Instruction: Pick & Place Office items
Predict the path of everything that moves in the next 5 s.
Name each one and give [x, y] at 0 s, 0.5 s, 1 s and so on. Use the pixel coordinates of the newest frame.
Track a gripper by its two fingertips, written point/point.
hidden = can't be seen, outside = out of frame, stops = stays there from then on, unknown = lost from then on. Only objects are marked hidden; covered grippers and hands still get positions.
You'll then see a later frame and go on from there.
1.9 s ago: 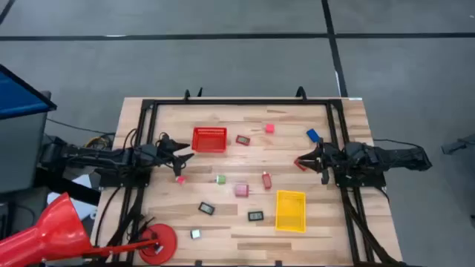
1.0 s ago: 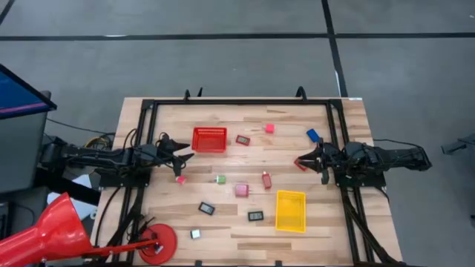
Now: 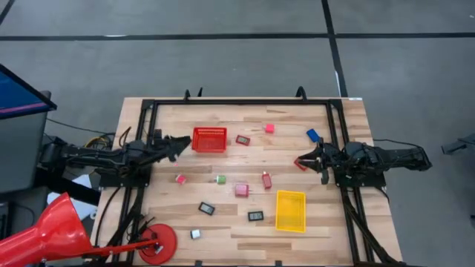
dark red charger: [266, 180] [266, 180] [266, 180] [266, 180] [266, 180] [266, 180] [266, 180] [266, 180] [268, 180] [289, 189] hidden
robot's left gripper: [191, 137]/[192, 140] [186, 129]/[184, 130] [174, 110]/[169, 115] [186, 123]/[194, 130] [174, 153]/[183, 161] [173, 151]/[181, 159] [176, 151]/[184, 160] [177, 151]/[185, 160] [178, 150]/[185, 160] [178, 149]/[186, 158] [183, 145]/[191, 154]
robot's right gripper: [298, 161]/[298, 157] [320, 129]/[319, 126] [364, 113]/[359, 110] [307, 125]/[311, 122] [269, 161]/[278, 156] [258, 173]/[270, 170] [259, 178]/[272, 176] [260, 182]/[271, 180] [265, 181]/[270, 179] [287, 183]/[290, 179] [300, 198]/[301, 192]

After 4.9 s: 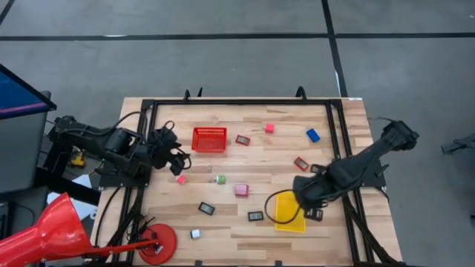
robot's left gripper: [182, 145]/[190, 154] [189, 149]/[197, 157] [195, 153]/[203, 162] [195, 153]/[203, 162] [195, 153]/[203, 162] [195, 151]/[204, 160] [195, 150]/[204, 159] [192, 153]/[200, 163] [189, 156]/[197, 165] [188, 158]/[196, 168] [187, 159]/[195, 169]
robot's right gripper: [306, 199]/[307, 193] [298, 202]/[298, 196] [296, 203]/[296, 197] [294, 203]/[295, 197] [294, 204]/[294, 196] [286, 185]/[290, 179] [283, 160]/[290, 155] [257, 185]/[260, 176] [242, 195]/[244, 183] [240, 202]/[241, 190] [238, 196]/[239, 185]

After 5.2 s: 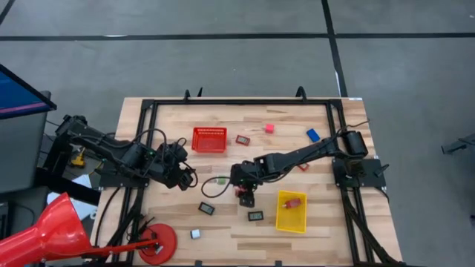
large dusty pink charger: [242, 191] [242, 191] [241, 195] [240, 198] [241, 201] [242, 201] [243, 198] [245, 190] hidden [250, 185] [249, 180]
robot's right gripper: [238, 196]/[239, 184] [240, 191]/[243, 180] [239, 197]/[241, 182] [238, 201]/[242, 186] [236, 209]/[240, 195] [236, 209]/[240, 194] [237, 204]/[242, 190] [241, 195]/[247, 181] [239, 191]/[248, 180] [246, 187]/[259, 180] [245, 191]/[258, 184]

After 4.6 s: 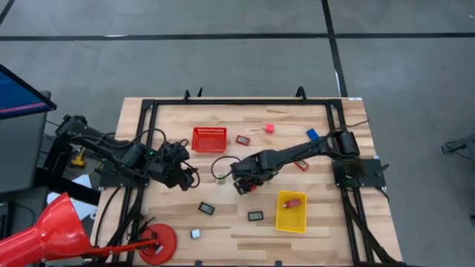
large dusty pink charger: [250, 185] [249, 179] [248, 174] [258, 179] hidden hidden hidden hidden hidden [296, 200] [296, 200]
robot's right gripper: [246, 188]/[259, 181] [245, 190]/[258, 184] [247, 184]/[255, 180] [259, 180]/[265, 173] [287, 205]/[292, 195] [294, 209]/[300, 199] [293, 208]/[300, 197] [289, 206]/[296, 196] [263, 212]/[270, 201] [251, 167]/[263, 162] [258, 129]/[269, 126]

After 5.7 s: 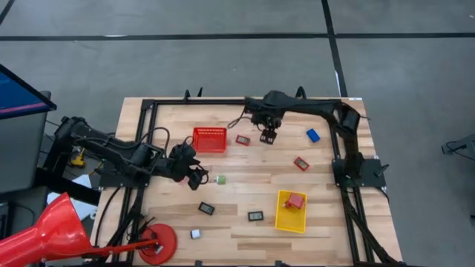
robot's left gripper: [200, 162]/[208, 171] [210, 159]/[217, 166] [215, 157]/[222, 163] [218, 158]/[223, 163] [219, 158]/[224, 163] [219, 157]/[224, 163] [219, 153]/[224, 160] [220, 159]/[223, 168] [219, 164]/[222, 173] [219, 169]/[221, 178] [218, 173]/[220, 183]
robot's right gripper: [272, 134]/[276, 124] [266, 126]/[270, 117] [272, 131]/[275, 121] [268, 130]/[271, 121] [270, 135]/[273, 126] [270, 132]/[272, 127] [272, 147]/[275, 143] [278, 184]/[284, 181] [288, 221]/[295, 219] [294, 231]/[301, 230] [293, 225]/[301, 225]

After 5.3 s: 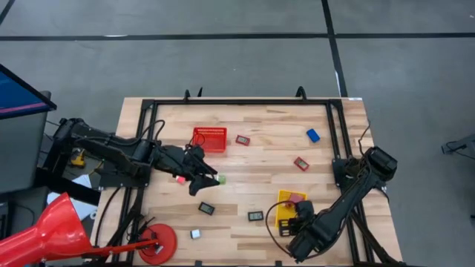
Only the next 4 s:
robot's left gripper: [218, 173]/[220, 183] [218, 173]/[220, 183] [217, 174]/[219, 183] [184, 178]/[189, 188] [176, 175]/[176, 188] [183, 172]/[176, 183] [182, 174]/[176, 185] [184, 177]/[181, 185] [186, 182]/[186, 183]
robot's right gripper: [294, 224]/[302, 224] [294, 224]/[300, 224] [262, 228]/[266, 225] [255, 213]/[260, 208] [257, 195]/[263, 190] [266, 184]/[271, 180] [274, 186]/[279, 182] [275, 186]/[279, 182] [290, 177]/[293, 172]

